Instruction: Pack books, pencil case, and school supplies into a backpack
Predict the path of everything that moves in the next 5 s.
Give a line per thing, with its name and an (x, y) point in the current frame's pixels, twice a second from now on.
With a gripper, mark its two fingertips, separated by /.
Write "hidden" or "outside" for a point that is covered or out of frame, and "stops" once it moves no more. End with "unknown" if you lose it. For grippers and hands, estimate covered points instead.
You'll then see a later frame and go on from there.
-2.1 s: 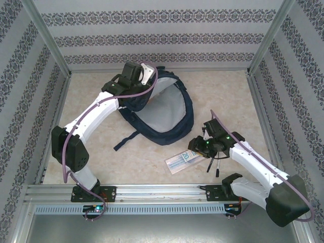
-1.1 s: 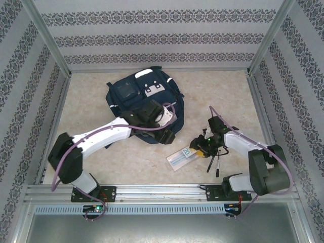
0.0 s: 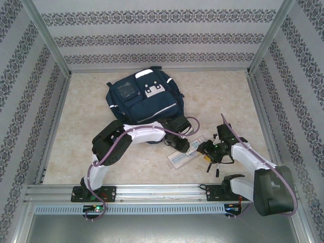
navy blue backpack: (146, 104) (146, 104) (146, 104) (146, 104) (146, 104) (146, 104) (146, 104) (147, 104) (157, 115) (155, 115) (152, 112)
clear plastic pencil pack: (188, 152) (188, 151) (190, 150) (190, 150) (193, 146) (199, 134) (198, 135) (186, 128) (164, 110) (155, 107) hidden
left gripper: (183, 152)/(188, 148) (182, 151)/(187, 145) (182, 150)/(186, 145) (182, 150)/(186, 145) (183, 145)/(188, 140) (163, 121)/(170, 114) (160, 123)/(166, 119) (157, 102)/(160, 100) (157, 95)/(160, 93) stops
right gripper: (198, 150)/(207, 160) (200, 151)/(207, 160) (198, 146)/(204, 154) (196, 145)/(202, 152) (199, 139)/(204, 144) (204, 127)/(208, 131) (204, 129)/(207, 132) (192, 121)/(195, 125) (170, 105)/(173, 108) (162, 104)/(165, 107) (158, 105)/(160, 108)

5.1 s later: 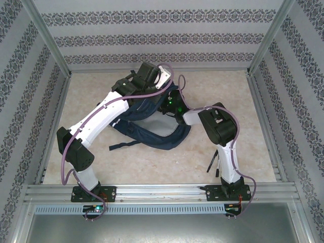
left gripper: (156, 97)/(159, 95) (155, 98)/(158, 96) (155, 99)/(158, 97) (151, 102)/(155, 99) (149, 109)/(157, 104) (132, 119)/(139, 113) (135, 129)/(141, 123) (140, 141)/(148, 135) (132, 155)/(140, 150) (134, 145)/(139, 142) (133, 146)/(137, 143)
right gripper: (157, 105)/(159, 108) (158, 104)/(161, 110) (155, 103)/(158, 109) (169, 105)/(172, 112) (194, 108)/(194, 115) (177, 114)/(178, 120) (177, 107)/(178, 111) (174, 106)/(175, 112) (154, 135)/(156, 142) (153, 134)/(155, 138) (160, 134)/(162, 138)

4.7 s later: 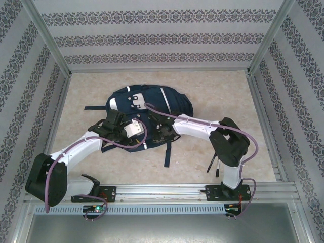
navy blue backpack: (148, 117) (148, 117) (150, 115) (153, 111) (153, 112) (152, 112) (151, 112) stops
left gripper: (134, 145)/(139, 142) (132, 146)/(136, 143) (126, 141)/(130, 139) (120, 131)/(124, 128) (135, 135)/(137, 132) (149, 139)/(151, 136) (149, 139)/(150, 136) (144, 138)/(146, 135) (144, 137)/(147, 134) (145, 136)/(149, 133) (140, 137)/(143, 134)
right gripper: (154, 137)/(156, 140) (164, 133)/(165, 136) (170, 130)/(171, 134) (170, 131)/(171, 135) (170, 131)/(171, 135) (171, 131)/(172, 136) (170, 132)/(171, 137) (169, 132)/(170, 139) (165, 133)/(167, 139) (161, 134)/(164, 139) (176, 131)/(177, 135)

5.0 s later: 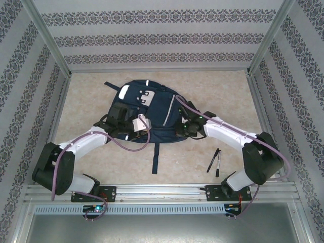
navy blue backpack: (149, 112) (150, 115) (146, 115) (145, 114) (145, 112) (154, 110) (161, 109) (161, 109) (161, 109) (161, 110) (159, 111)
left gripper: (140, 137)/(143, 134) (132, 120)/(135, 116) (147, 140)/(151, 136) (145, 139)/(148, 136) (142, 139)/(145, 136) (141, 134)/(143, 131) (148, 139)/(152, 135) (157, 141)/(160, 137) (160, 137)/(163, 134) (157, 136)/(160, 133) (150, 134)/(152, 131)
right gripper: (176, 131)/(177, 135) (175, 135)/(177, 140) (164, 136)/(165, 140) (169, 131)/(170, 135) (175, 127)/(176, 130) (171, 129)/(172, 133) (166, 130)/(167, 134) (167, 130)/(168, 134) (169, 133)/(171, 137) (173, 135)/(174, 138) (179, 131)/(180, 135)

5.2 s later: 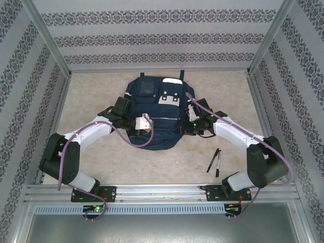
navy blue backpack: (159, 112) (162, 109) (162, 110) (162, 111) (162, 114) (160, 118) stops
left gripper: (147, 133)/(149, 131) (136, 130)/(139, 127) (150, 140)/(153, 137) (150, 137)/(153, 135) (147, 140)/(149, 137) (146, 145)/(149, 137) (152, 147)/(155, 130) (158, 142)/(165, 135) (161, 149)/(168, 142) (150, 152)/(157, 148) (148, 148)/(152, 144)
right gripper: (181, 129)/(183, 133) (170, 132)/(172, 136) (169, 132)/(170, 136) (172, 131)/(174, 135) (181, 126)/(182, 130) (190, 123)/(191, 129) (204, 119)/(203, 127) (201, 125)/(200, 133) (194, 127)/(194, 135) (181, 132)/(183, 141) (179, 139)/(183, 147)

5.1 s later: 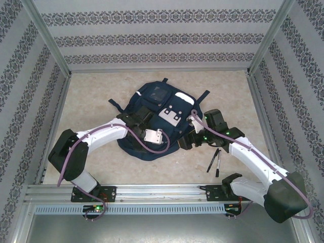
left gripper: (148, 147)/(151, 143) (149, 144)/(152, 141) (151, 141)/(153, 138) (151, 140)/(153, 137) (151, 140)/(153, 137) (151, 140)/(153, 138) (152, 139)/(154, 136) (155, 136)/(158, 133) (157, 136)/(160, 133) (157, 140)/(162, 134) (156, 150)/(164, 143)
right gripper: (179, 141)/(183, 149) (178, 141)/(181, 147) (177, 140)/(179, 144) (176, 139)/(178, 143) (176, 138)/(177, 141) (175, 138)/(177, 141) (174, 137)/(176, 140) (170, 136)/(174, 141) (166, 138)/(168, 142) (171, 137)/(173, 143) (176, 136)/(179, 141)

